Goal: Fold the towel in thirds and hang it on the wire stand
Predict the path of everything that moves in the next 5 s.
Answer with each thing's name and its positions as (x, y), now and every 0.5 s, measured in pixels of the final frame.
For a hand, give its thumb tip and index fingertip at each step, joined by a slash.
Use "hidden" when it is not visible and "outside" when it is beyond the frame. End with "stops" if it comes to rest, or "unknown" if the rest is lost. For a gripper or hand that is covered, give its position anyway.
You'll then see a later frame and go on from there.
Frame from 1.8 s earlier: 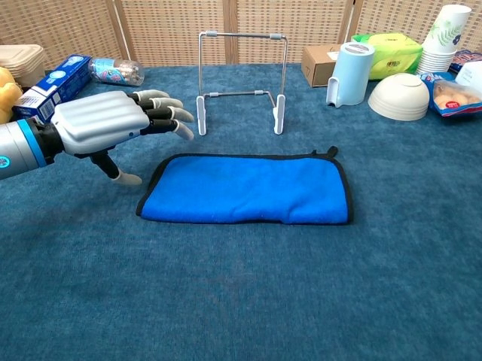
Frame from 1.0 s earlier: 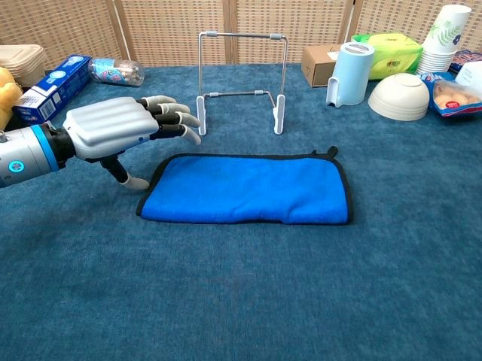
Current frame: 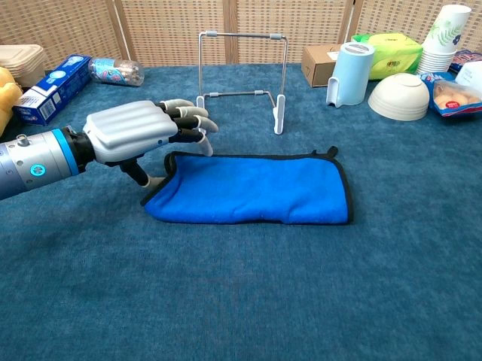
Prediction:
blue towel with black trim: (249, 189) (252, 189) (251, 189) (252, 188) (249, 187) (236, 171) (199, 104) (203, 59) (232, 39) (231, 38) (241, 41)
silver five-fingered robot hand: (167, 182)/(209, 154) (179, 185)/(197, 172) (178, 183)/(183, 175) (182, 181)/(185, 174) (178, 175)/(180, 168) (163, 129)/(167, 120) outside outside outside outside outside

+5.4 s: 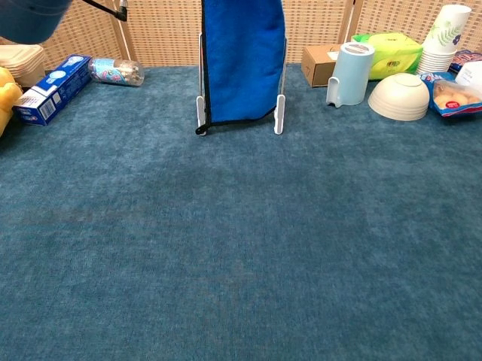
blue towel with black trim: (243, 46) (243, 51) (243, 56) (243, 61) (243, 71) (242, 76) stops

